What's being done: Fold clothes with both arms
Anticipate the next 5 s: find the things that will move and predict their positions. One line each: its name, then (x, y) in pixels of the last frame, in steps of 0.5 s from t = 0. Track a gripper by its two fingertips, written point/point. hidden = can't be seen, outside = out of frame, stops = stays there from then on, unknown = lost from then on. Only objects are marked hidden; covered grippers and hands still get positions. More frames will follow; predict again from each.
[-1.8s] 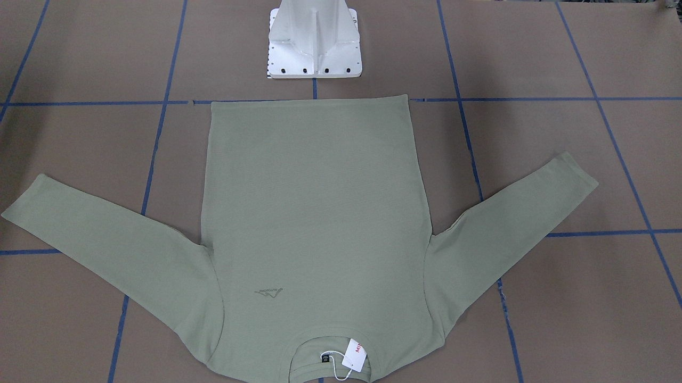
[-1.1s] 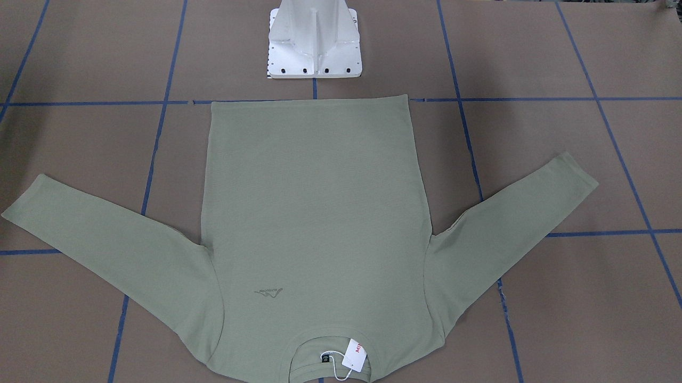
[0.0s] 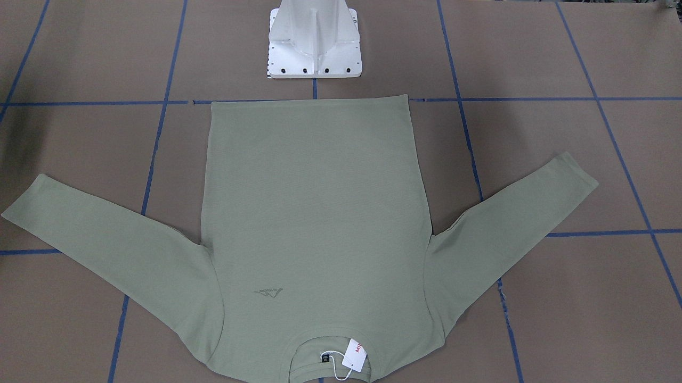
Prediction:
robot's right gripper: outside (10, 199)/outside (33, 201)/outside (36, 192)/outside (42, 192)/(4, 201) (44, 192)/(9, 201) (44, 192)/(13, 200) (45, 193)/(18, 200) (39, 193)/(20, 199) (28, 197)/(28, 197) (28, 196)/(27, 197)

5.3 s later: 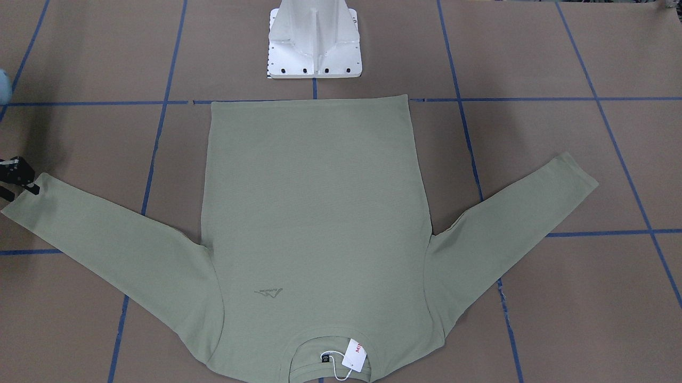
green long-sleeve shirt: (313, 244) (313, 244) (313, 244) (313, 244) (313, 244) (314, 244) (314, 244) (314, 244) (326, 244) (337, 245) (341, 244)
robot's right gripper: (38, 193)/(17, 199) (51, 186)/(14, 195) (53, 185)/(15, 193) (47, 187)/(9, 194) (42, 189)/(12, 195) (29, 193)/(27, 194) (27, 193)/(26, 194) (62, 195)/(61, 195) (145, 197)/(143, 197) (250, 202)/(248, 203) (350, 201)/(349, 201)

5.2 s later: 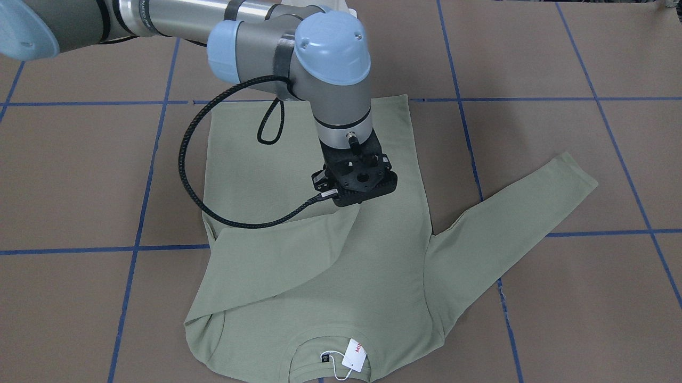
robot's left gripper: outside outside outside outside outside outside outside outside/(648, 156) (639, 154)/(605, 156) (635, 147)/(603, 152) (599, 155)/(573, 163)
robot's right gripper: (365, 200)/(364, 200) (392, 195)/(391, 195) (404, 186)/(403, 186) (408, 184)/(407, 184) (409, 183)/(408, 183) (423, 167)/(402, 175) (425, 167)/(386, 179) (380, 197)/(336, 202) (234, 212)/(185, 216) (88, 212)/(34, 222) (44, 208)/outside

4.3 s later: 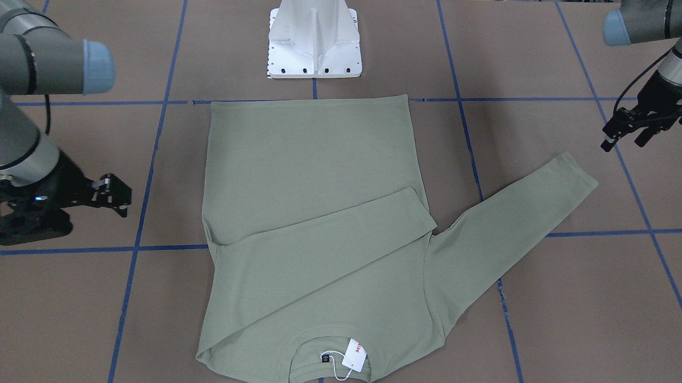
green long-sleeve shirt: (344, 243) (344, 243) (344, 243) (344, 243) (344, 243) (344, 243) (344, 243) (343, 243) (338, 243) (331, 244) (325, 245)
robot's left gripper: (636, 147)/(604, 151) (612, 153)/(584, 160) (587, 156)/(562, 164) (590, 159)/(565, 168) (588, 160)/(564, 169) (582, 163)/(566, 169) (575, 166)/(569, 168) (565, 163)/(564, 163) (531, 164)/(530, 164) (457, 175)/(457, 176) (336, 166)/(336, 166)
robot's right gripper: (126, 213)/(73, 222) (48, 209)/outside (42, 208)/outside (43, 207)/outside (42, 207)/outside (43, 206)/outside (43, 204)/outside (43, 204)/outside (37, 196)/outside (28, 184)/outside (26, 182)/outside

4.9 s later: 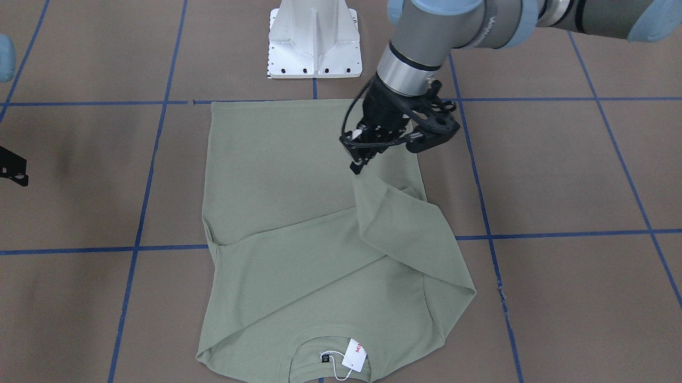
robot's left gripper: (363, 173)/(362, 173) (262, 170)/(261, 171) (249, 187)/(248, 187) (221, 170)/(200, 175) (256, 169)/(218, 173) (338, 149)/(301, 148) (407, 127)/(371, 123) (430, 116)/(394, 111) stops
robot's right gripper: (26, 182)/outside (27, 181)/outside (28, 181)/outside (32, 182)/outside (37, 177)/outside (87, 163)/(40, 169) (165, 150)/(125, 154) (219, 117)/(183, 119) (227, 115)/(193, 116) (230, 111)/(198, 112) (230, 108)/(204, 109)

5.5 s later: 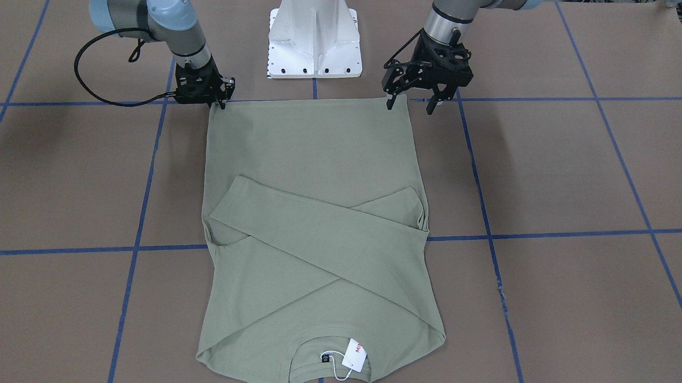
green long-sleeve shirt: (319, 243) (319, 243) (319, 243) (319, 243) (319, 243) (319, 243) (319, 243) (319, 243) (318, 238) (316, 229) (312, 183)
robot's left gripper: (426, 114)/(390, 109) (427, 114)/(390, 109) (415, 104)/(382, 104) (403, 90)/(374, 94) (411, 95)/(385, 101) (412, 97)/(389, 102) (410, 98)/(390, 102) (399, 100)/(396, 101) (397, 97)/(396, 97) (400, 74)/(399, 75) (397, 35)/(396, 35)
robot's right gripper: (221, 107)/(217, 108) (222, 105)/(221, 105) (225, 101)/(224, 101) (224, 105)/(223, 105) (223, 107)/(222, 107) (223, 108)/(221, 108) (222, 108)/(221, 108) (221, 109)/(220, 109) (219, 106)/(217, 106) (211, 84)/(210, 84) (203, 46)/(202, 46)

